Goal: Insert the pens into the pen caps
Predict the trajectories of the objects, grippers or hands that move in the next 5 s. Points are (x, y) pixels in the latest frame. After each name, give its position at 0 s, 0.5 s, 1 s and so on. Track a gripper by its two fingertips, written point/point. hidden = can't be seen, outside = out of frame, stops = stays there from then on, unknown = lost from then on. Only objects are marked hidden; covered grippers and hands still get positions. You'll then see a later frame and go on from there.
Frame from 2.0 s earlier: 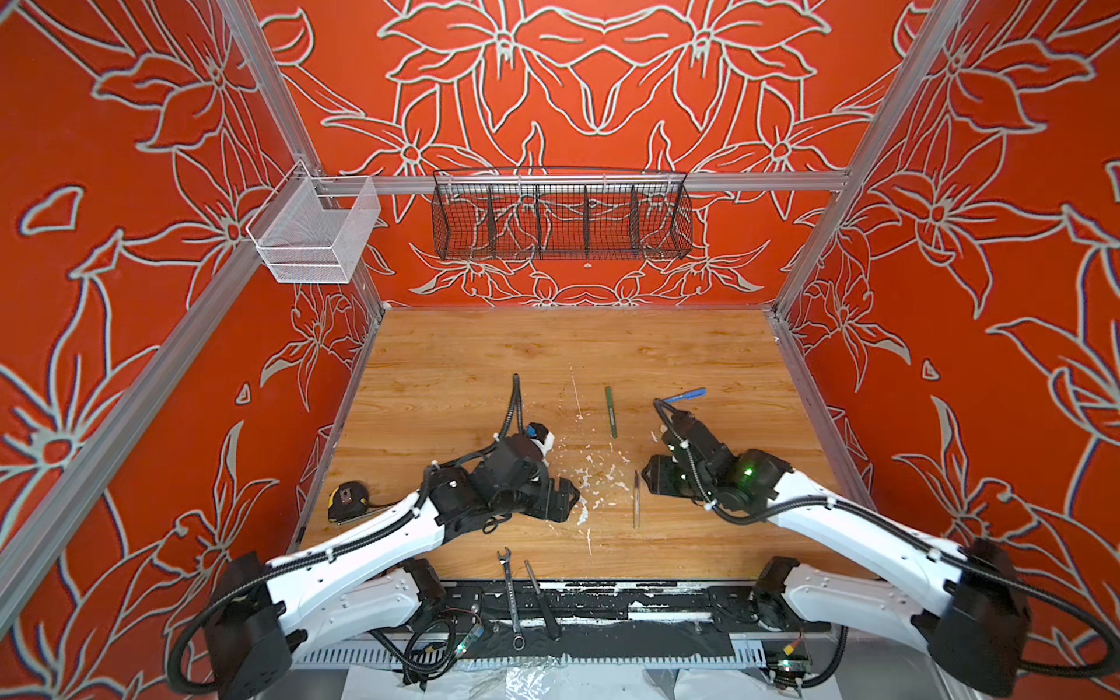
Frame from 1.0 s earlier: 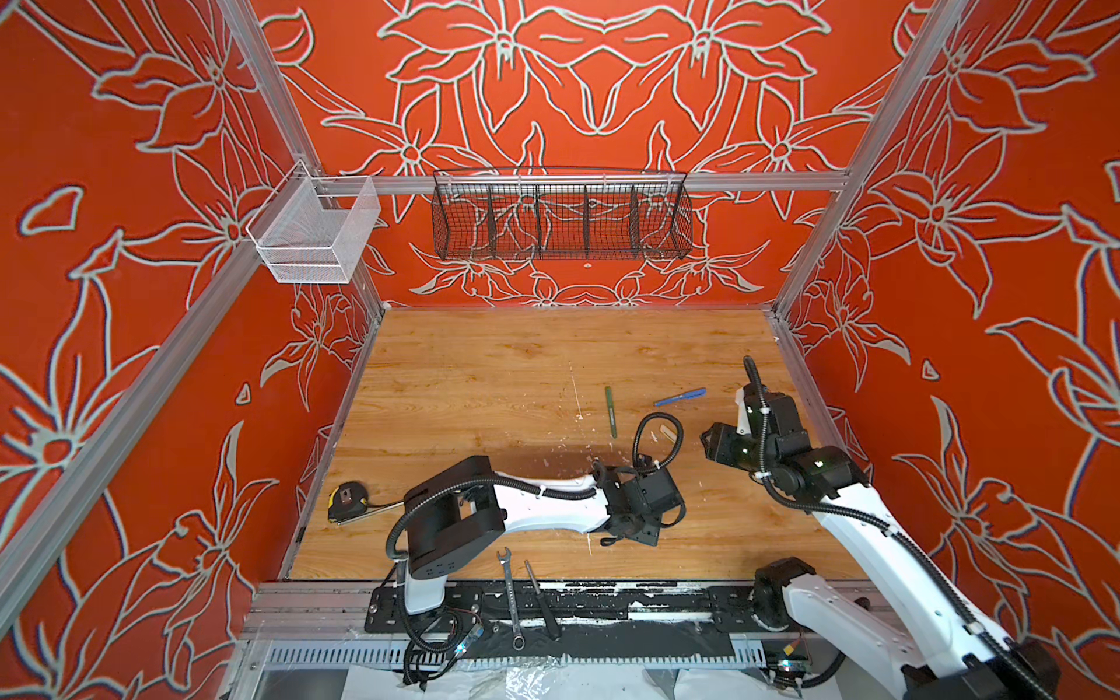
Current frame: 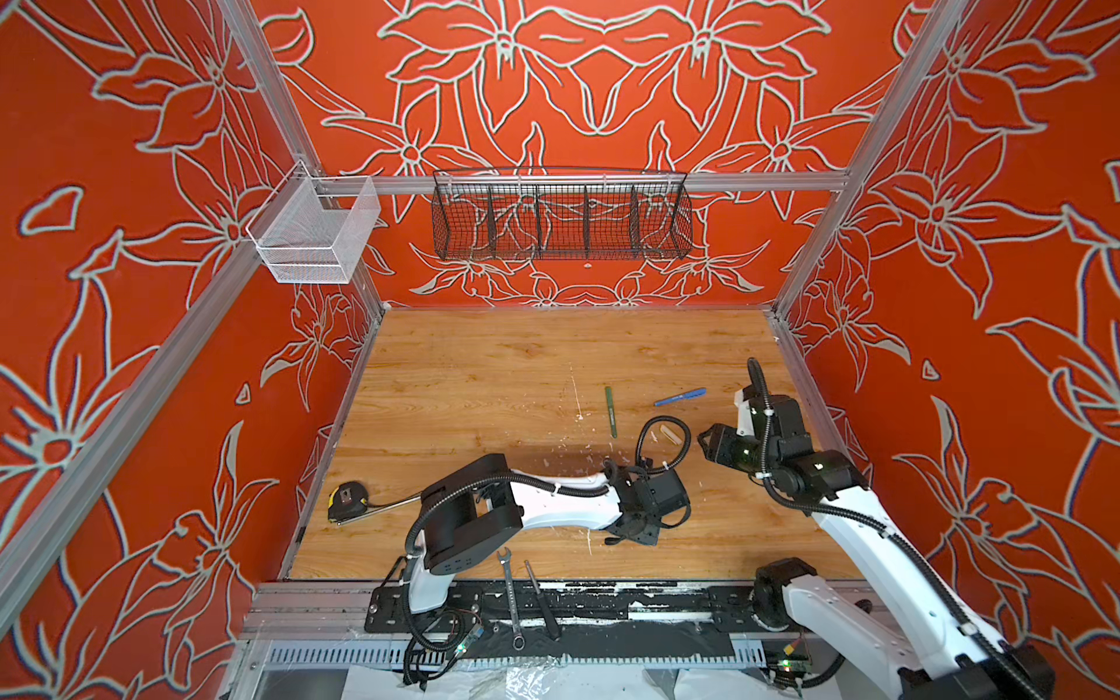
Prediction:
left gripper: (642, 520)/(632, 520) (638, 521)/(631, 521) (623, 530)/(616, 528) (596, 514)/(589, 510) (568, 498)/(562, 492) (546, 484)/(541, 477) stops
right gripper: (700, 439)/(703, 430) (699, 440)/(703, 431) (695, 444)/(698, 436) (678, 443)/(689, 438) (661, 442)/(681, 441) (649, 439)/(674, 441) (658, 432)/(674, 434) (660, 430)/(672, 432) stops

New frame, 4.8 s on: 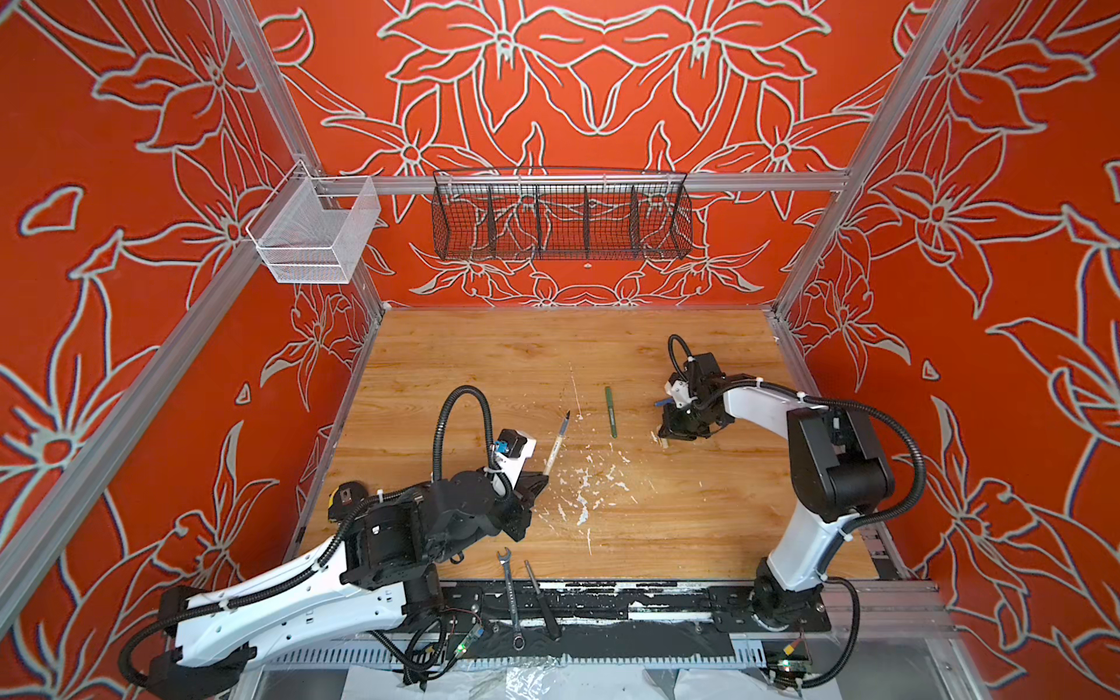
beige pen: (555, 448) (571, 453) (593, 457) (586, 452) (583, 450) stops
beige pen cap: (661, 436) (658, 432) (651, 394) (633, 385) (616, 381) (599, 385) (595, 389) (590, 394) stops
left gripper: (548, 481)/(541, 474) (563, 486)/(557, 480) (583, 486)/(577, 480) (579, 483)/(572, 476) (577, 483)/(571, 476) stops
right gripper: (658, 434)/(665, 434) (655, 432)/(661, 429) (647, 395)/(653, 390) (630, 387)/(637, 381) (613, 383)/(619, 378) (595, 387)/(602, 381) (592, 391)/(598, 385) (589, 396)/(594, 390) stops

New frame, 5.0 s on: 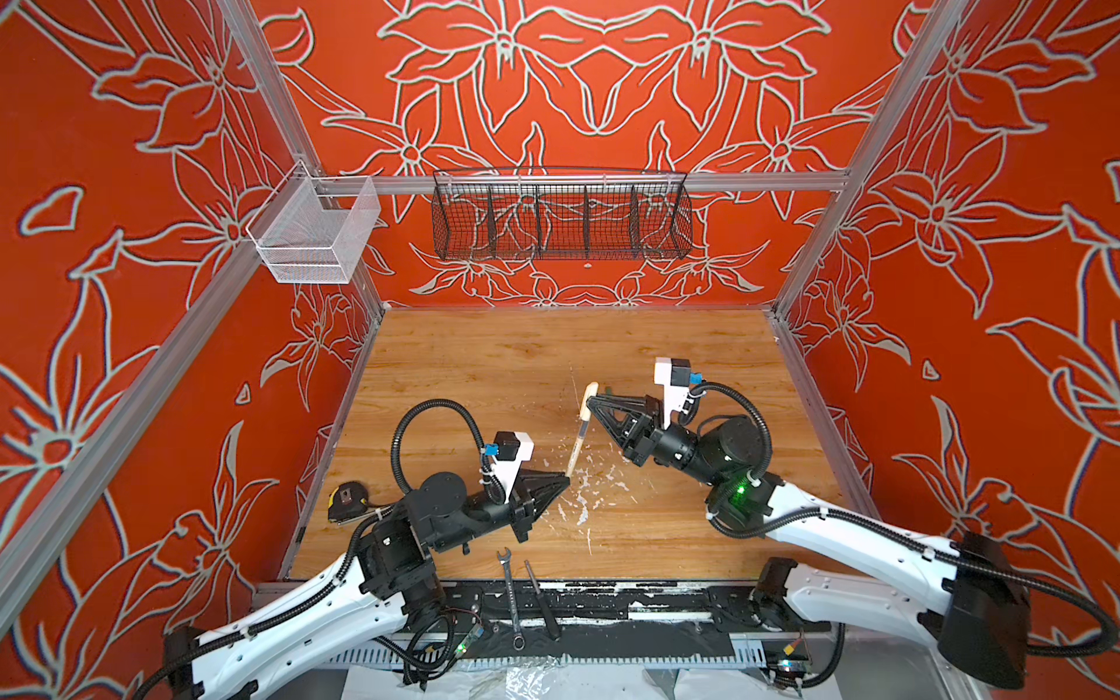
right gripper: (586, 404)/(591, 397) (592, 406)/(598, 399) (591, 410)/(598, 400) (586, 421)/(595, 404) (604, 397)/(617, 373) (595, 400)/(609, 377) (584, 399)/(597, 380) (580, 394)/(590, 381) (583, 392)/(588, 383) (583, 388)/(588, 379) (592, 386)/(596, 378)

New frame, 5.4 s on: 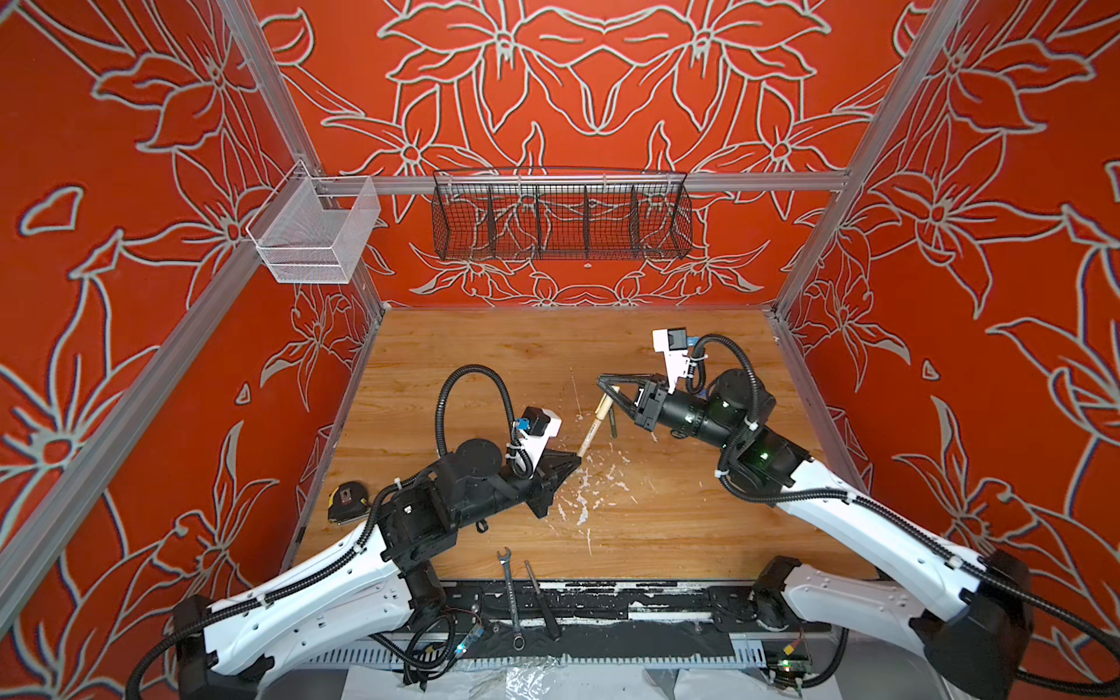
beige pen: (591, 430) (583, 478) (611, 441) (603, 440) (595, 439) (597, 437) (599, 429) (605, 424) (616, 418) (616, 429) (610, 477)
beige pen cap: (605, 404) (591, 446) (623, 411) (615, 410) (607, 409) (607, 409) (611, 401) (616, 396) (626, 393) (626, 400) (615, 444)
left gripper: (583, 460)/(576, 453) (574, 392)/(571, 385) (579, 444)/(560, 429) (588, 461)/(571, 446) (597, 478)/(583, 464) (595, 471)/(588, 464) (592, 460)/(587, 453) (600, 454)/(594, 447) (610, 446)/(604, 439) (613, 427)/(608, 420) (598, 364)/(591, 358)
right gripper: (599, 383)/(602, 376) (579, 430)/(583, 423) (614, 392)/(618, 385) (605, 390)/(610, 383) (597, 389)/(602, 381) (597, 387)/(600, 381) (603, 380)/(608, 374) (609, 376)/(614, 369) (623, 372)/(629, 366) (624, 380)/(630, 374) (604, 422)/(609, 416)

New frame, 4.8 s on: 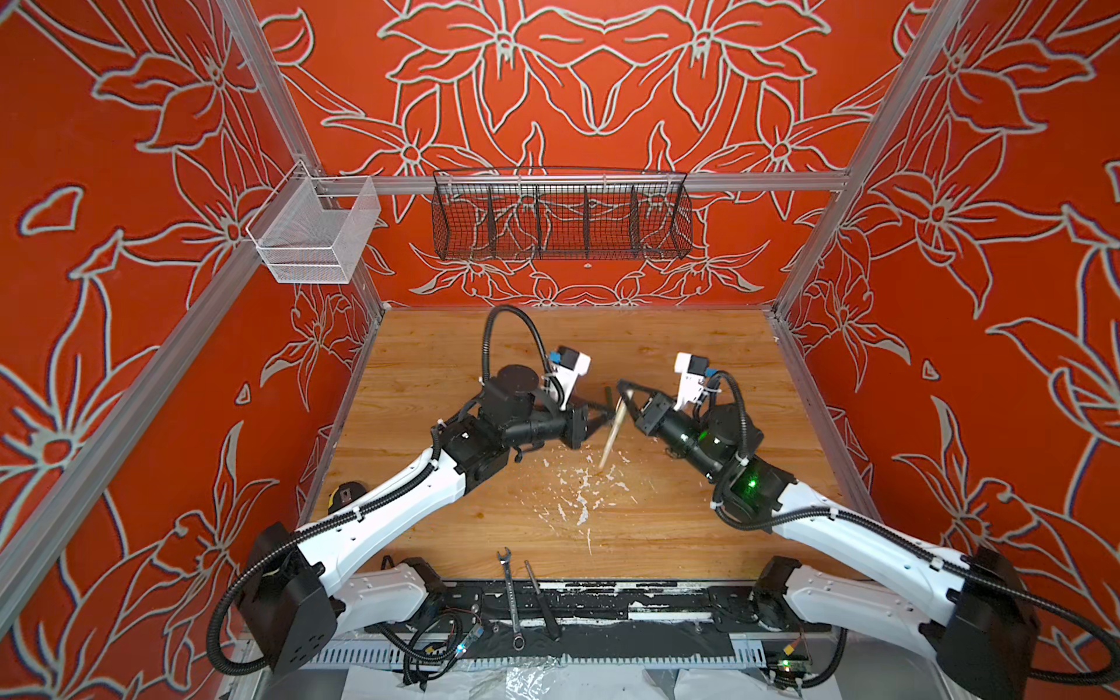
beige pen: (611, 441) (633, 456) (637, 443) (628, 439) (623, 434) (627, 430) (637, 422) (650, 412) (656, 410) (646, 375) (622, 382)
beige pen cap: (621, 408) (641, 423) (647, 411) (637, 409) (632, 407) (637, 404) (648, 398) (662, 390) (668, 389) (657, 351) (632, 356)
left gripper: (614, 415)/(609, 408) (597, 401)/(582, 392) (607, 434)/(589, 422) (621, 454)/(604, 440) (630, 465)/(615, 451) (630, 459)/(619, 449) (635, 449)/(627, 442) (647, 439)/(638, 431) (653, 435)/(645, 426) (644, 398)/(635, 390) (622, 408)/(613, 401)
right gripper: (618, 389)/(623, 381) (632, 401)/(636, 395) (638, 388)/(642, 383) (628, 385)/(633, 380) (623, 383)/(629, 377) (630, 381)/(635, 376) (642, 375)/(648, 370) (660, 367)/(666, 362) (670, 367)/(676, 362) (659, 388)/(670, 381) (669, 412)/(688, 402)

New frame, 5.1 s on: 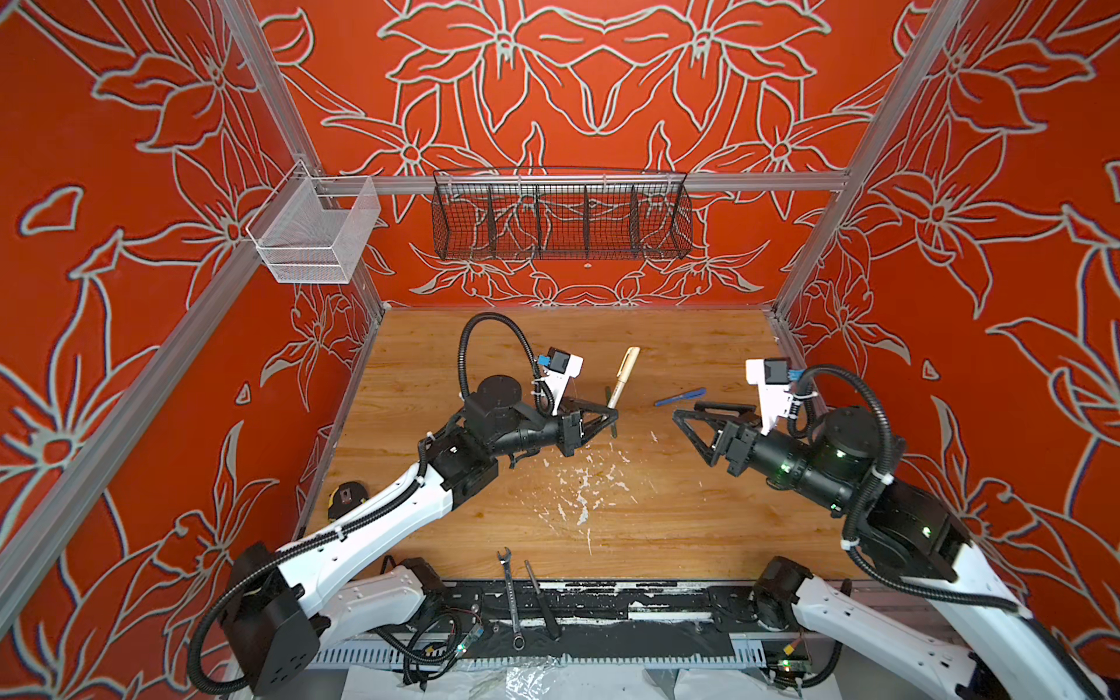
beige pen: (618, 389) (615, 400) (617, 406) (623, 409) stops
beige pen cap: (628, 362) (627, 375) (630, 380) (638, 381) (647, 377) (647, 372) stops
left gripper: (618, 415)/(609, 408) (615, 427)/(606, 419) (616, 433)/(607, 426) stops
right gripper: (674, 415)/(695, 404) (631, 415)/(651, 400) (612, 403)/(624, 392) (611, 392)/(617, 386) (621, 387)/(626, 382) stops

